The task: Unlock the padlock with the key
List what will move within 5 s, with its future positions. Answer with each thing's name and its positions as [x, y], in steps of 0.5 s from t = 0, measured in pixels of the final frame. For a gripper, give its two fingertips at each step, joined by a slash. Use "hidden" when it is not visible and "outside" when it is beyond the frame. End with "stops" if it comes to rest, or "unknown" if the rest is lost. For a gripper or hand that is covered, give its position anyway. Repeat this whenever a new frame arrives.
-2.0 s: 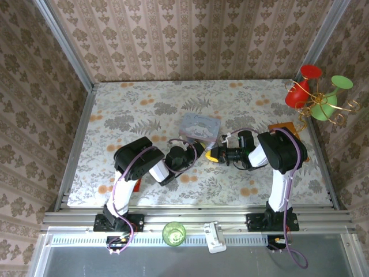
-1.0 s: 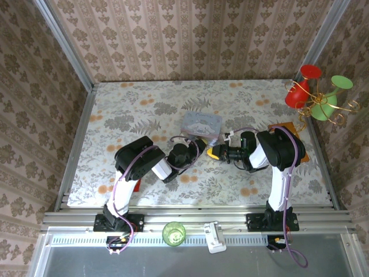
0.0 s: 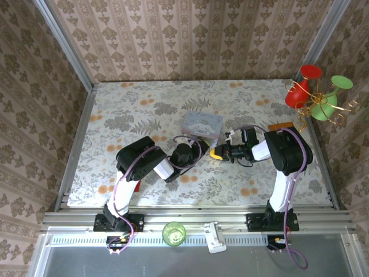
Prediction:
light blue tin box: [202, 129] [202, 129] [202, 129] [203, 127] [203, 127] [203, 125] [206, 129] [208, 132] stops
robot's left gripper: [208, 145]/[209, 144] [209, 145]/[210, 144] [209, 145]/[210, 145] [208, 142]/[208, 141] [208, 140]/[209, 139] [211, 139]/[211, 138] [211, 148]/[212, 147] [210, 153]/[213, 151] [197, 152]/[203, 149] [198, 135]/[203, 136] [202, 144]/[206, 146]
robot's right gripper: [211, 153]/[211, 153] [211, 154]/[211, 154] [211, 153]/[211, 153] [210, 150]/[210, 150] [209, 149]/[209, 149] [206, 149]/[206, 149] [212, 154]/[212, 154] [217, 154]/[217, 154] [206, 153]/[206, 153] [203, 160]/[203, 160] [202, 157]/[202, 157]

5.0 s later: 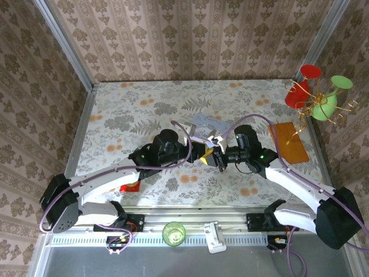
robot's left gripper: [202, 144]/[206, 146] [199, 139]/[202, 140] [203, 149]/[205, 151] [204, 151]/[204, 151] [199, 144]/[199, 144] [200, 135]/[200, 135] [198, 132]/[198, 132] [197, 132]/[197, 132] [195, 131]/[195, 131] [195, 131]/[197, 134] [179, 129]/[193, 132]
robot's right gripper: [202, 157]/[202, 157] [199, 159]/[199, 159] [197, 160]/[197, 160] [197, 161]/[197, 161] [202, 157]/[204, 152] [203, 142]/[204, 136] [200, 141]/[200, 136] [198, 140]/[198, 137] [198, 140]/[197, 138] [198, 140]/[198, 140] [207, 147]/[207, 147]

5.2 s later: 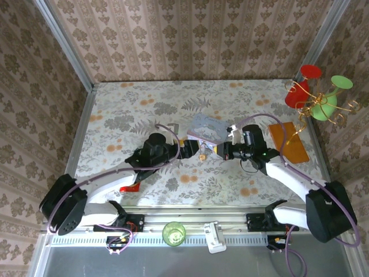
small brass padlock: [202, 155] hidden hidden [207, 154] [212, 153] hidden hidden hidden hidden hidden hidden
robot's left gripper: [184, 141]/[198, 142] [190, 152]/[204, 152] [199, 148]/[210, 146] [206, 146]/[213, 145] [210, 147]/[216, 146] [213, 146]/[220, 145] [213, 148]/[219, 146] [213, 150]/[219, 148] [217, 149]/[220, 148] [216, 153]/[219, 152] [216, 154]/[221, 152]
robot's right gripper: [215, 149]/[215, 149] [221, 154]/[221, 154] [224, 147]/[224, 147] [223, 146]/[223, 146] [222, 146]/[222, 146] [225, 155]/[225, 155] [229, 154]/[229, 154] [229, 153]/[229, 153] [230, 155]/[230, 155] [230, 156]/[230, 156] [237, 130]/[237, 130]

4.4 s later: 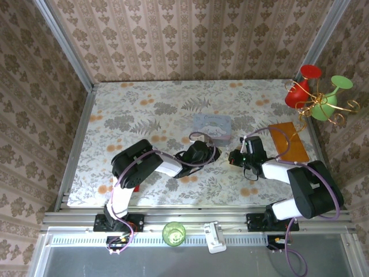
robot's right gripper: [230, 156]/[230, 156] [236, 139]/[236, 139] [227, 105]/[227, 105] [223, 111]/[223, 111] [223, 113]/[223, 113] [223, 114]/[223, 114] [223, 112]/[223, 112] [228, 115]/[228, 115] [233, 120]/[233, 120] [228, 160]/[228, 160] [222, 166]/[222, 166]

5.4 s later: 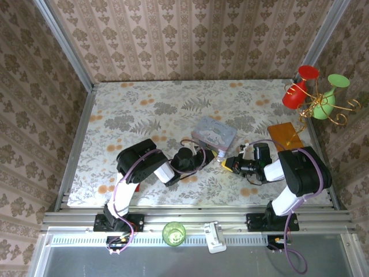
robot's left gripper: [215, 154]/[215, 154] [215, 154]/[215, 154] [215, 154]/[216, 154] [215, 155]/[216, 154] [215, 154]/[216, 154] [215, 154]/[216, 154] [216, 154]/[217, 154] [217, 154]/[217, 153] [218, 152]/[219, 151] [219, 151]/[219, 151] [221, 151]/[222, 151]
robot's right gripper: [222, 164]/[222, 164] [222, 161]/[222, 161] [221, 161]/[221, 161] [222, 160]/[222, 160] [223, 161]/[223, 161] [223, 159]/[223, 159] [222, 160]/[222, 160] [222, 159]/[222, 159] [223, 157]/[223, 157] [225, 153]/[225, 153] [224, 153]/[224, 153]

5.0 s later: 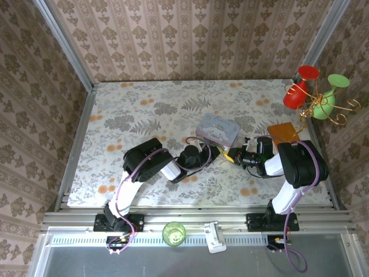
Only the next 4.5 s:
robot's left gripper: [221, 151]/[222, 151] [220, 151]/[221, 151] [217, 154]/[217, 153] [214, 155]/[215, 154] [213, 156]/[214, 156] [211, 156]/[212, 156] stops
robot's right gripper: [224, 153]/[224, 153] [222, 153]/[224, 155] [219, 157]/[224, 157] [222, 162]/[227, 162] [217, 162]/[222, 161] [211, 163]/[217, 160] [211, 163]/[214, 162] [212, 162]/[212, 162] [210, 161]/[210, 161] [211, 162]/[213, 161]

